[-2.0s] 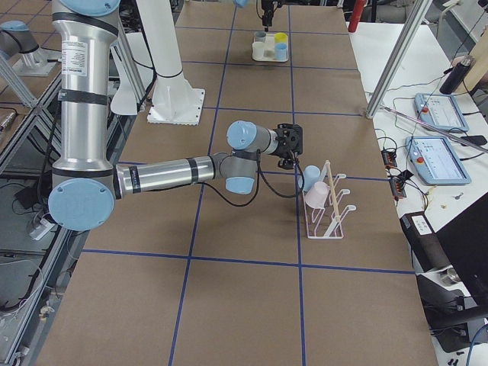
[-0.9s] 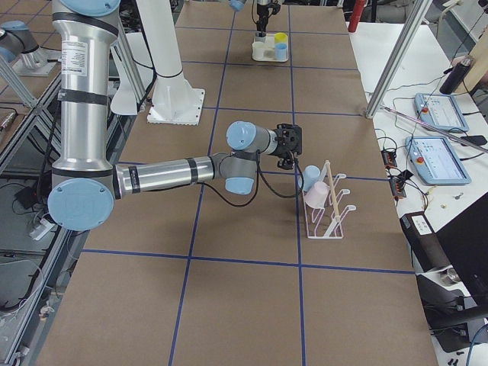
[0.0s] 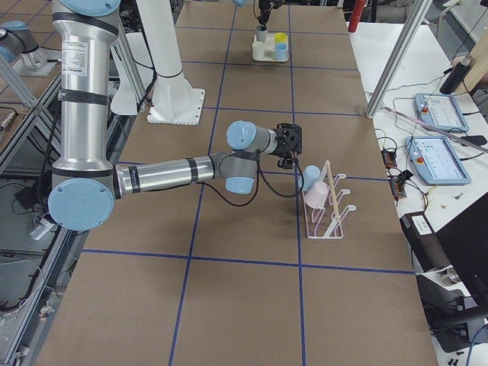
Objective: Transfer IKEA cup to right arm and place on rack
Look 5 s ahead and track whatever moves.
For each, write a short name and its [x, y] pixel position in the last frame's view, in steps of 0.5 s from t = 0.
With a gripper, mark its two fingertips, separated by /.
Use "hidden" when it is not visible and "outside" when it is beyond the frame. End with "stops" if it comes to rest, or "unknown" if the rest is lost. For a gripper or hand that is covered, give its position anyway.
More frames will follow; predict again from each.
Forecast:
grey cup: [262, 34] [269, 25] [274, 33] [278, 40] [283, 43] [289, 36] [288, 37] [284, 39] [281, 41] [278, 42] [276, 41]
robot's left gripper: [264, 29]/[264, 29] [273, 17]/[272, 17] [278, 20]/[278, 20] [276, 35]/[276, 35] [283, 44]/[283, 44] [287, 40]/[287, 40] [286, 42]/[286, 41] [282, 45]/[282, 44] [278, 47]/[278, 46] [275, 49]/[275, 48] [275, 49]/[275, 48]
robot's right gripper: [296, 136]/[297, 160] [296, 136]/[297, 160] [297, 129]/[297, 153] [298, 106]/[295, 128] [291, 77]/[283, 98] [288, 52]/[276, 69] [289, 45]/[277, 60] [291, 44]/[278, 58] stops

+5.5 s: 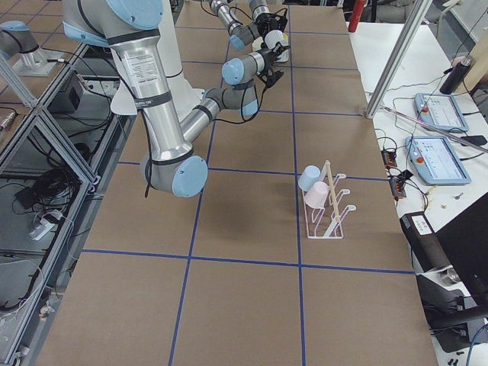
grey cup: [274, 40] [282, 63] [290, 86] [298, 115] [308, 150] [319, 175] [324, 188] [326, 195] [326, 198] [327, 201] [327, 204]
robot's left gripper: [273, 52]/[276, 44] [274, 54]/[279, 38] [277, 55]/[282, 40] [281, 57]/[285, 44] [282, 60]/[287, 48] stops
robot's right gripper: [289, 45]/[280, 56] [289, 51]/[281, 63] [297, 76]/[291, 89] [308, 112]/[306, 128] [318, 143]/[318, 160] [330, 168]/[331, 185] [334, 180]/[334, 197] [335, 186]/[334, 202] [337, 189]/[337, 206] [337, 195]/[337, 211] [337, 194]/[337, 211]

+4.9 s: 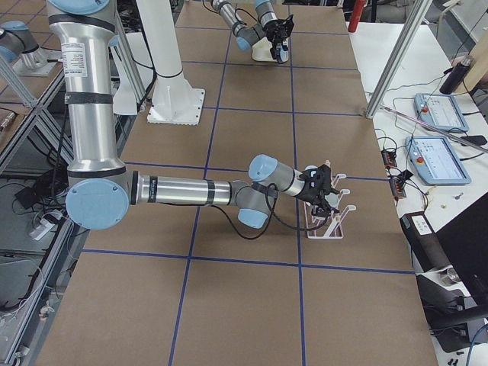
grey cup: [327, 204] [326, 204] [324, 205] [319, 211] stops
robot's left gripper: [282, 61]/[287, 49] [282, 61]/[287, 49] [282, 61]/[287, 49] [288, 58]/[292, 47] [301, 54]/[300, 51] [310, 32]/[306, 35] [299, 22]/[293, 27] [288, 21]/[284, 27] [287, 23]/[284, 30] [284, 30]/[281, 36] [283, 34]/[281, 36]
robot's right gripper: [338, 194]/[338, 211] [335, 193]/[335, 209] [333, 194]/[333, 210] [330, 187]/[331, 210] [327, 170]/[328, 194] [321, 149]/[320, 174] [314, 138]/[312, 163] stops

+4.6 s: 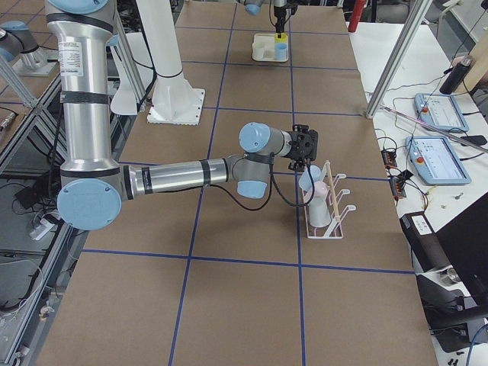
yellow cup: [281, 40] [281, 40] [285, 33] [291, 24] [295, 20] [296, 29] [297, 37] [297, 40] [296, 42] [294, 43] [292, 46]
robot's left gripper: [284, 30]/[281, 36] [282, 35]/[282, 36] [283, 34]/[283, 34] [291, 20]/[291, 20] [299, 11]/[299, 12] [296, 27]/[296, 27] [297, 36]/[297, 36] [297, 39]/[297, 39] [297, 41]/[298, 41] [295, 45]/[296, 44] [289, 51]/[289, 51]
robot's right gripper: [311, 138]/[309, 163] [311, 137]/[309, 162] [311, 137]/[309, 162] [311, 136]/[309, 160] [312, 130]/[309, 155] [312, 115]/[307, 138] [299, 91]/[295, 113] [294, 75]/[285, 95] [291, 65]/[280, 83] [288, 57]/[275, 72] [290, 52]/[277, 66]

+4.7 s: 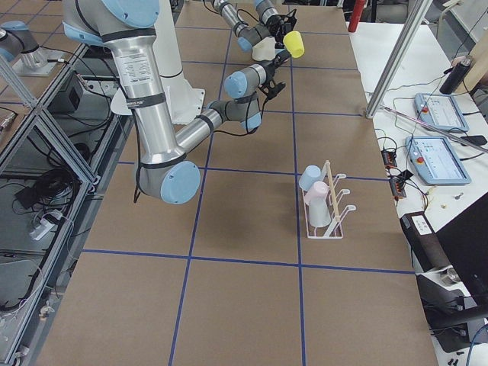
yellow cup: [294, 44] [290, 48] [286, 51] [284, 54] [282, 54] [280, 55] [279, 55] [278, 56] [278, 57] [295, 77] [312, 98]
robot's left gripper: [292, 48]/[293, 47] [287, 53]/[288, 52] [284, 55]/[285, 55] [282, 57]/[282, 57] [280, 58]/[280, 58] [277, 59]/[278, 59] [277, 59]/[277, 59] [277, 61]/[277, 59] [275, 65]/[282, 50] [277, 64]/[285, 48] [279, 64]/[287, 48]
robot's right gripper: [289, 54]/[276, 68] [290, 52]/[277, 65] [290, 52]/[276, 65] [290, 53]/[277, 66] [290, 53]/[277, 67] [290, 53]/[276, 67] [290, 53]/[277, 67] [288, 55]/[279, 65] [289, 57]/[279, 67] [298, 70]/[289, 82] [317, 90]/[311, 106]

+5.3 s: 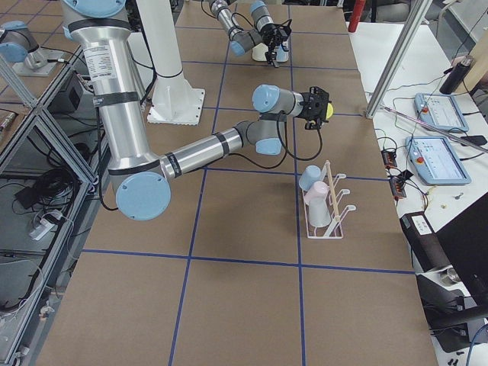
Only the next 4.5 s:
yellow cup: [323, 111] [335, 134] [347, 158] [346, 165] [345, 170] [345, 171] [343, 172] [342, 174] [341, 176] [340, 181]
robot's right gripper: [329, 103]/[327, 120] [344, 128]/[347, 143] [352, 148]/[356, 163] [351, 158]/[354, 173] [351, 160]/[354, 175] [350, 162]/[354, 176] [348, 163]/[351, 177] [346, 165]/[349, 179] [344, 165]/[347, 179] [342, 154]/[347, 173]

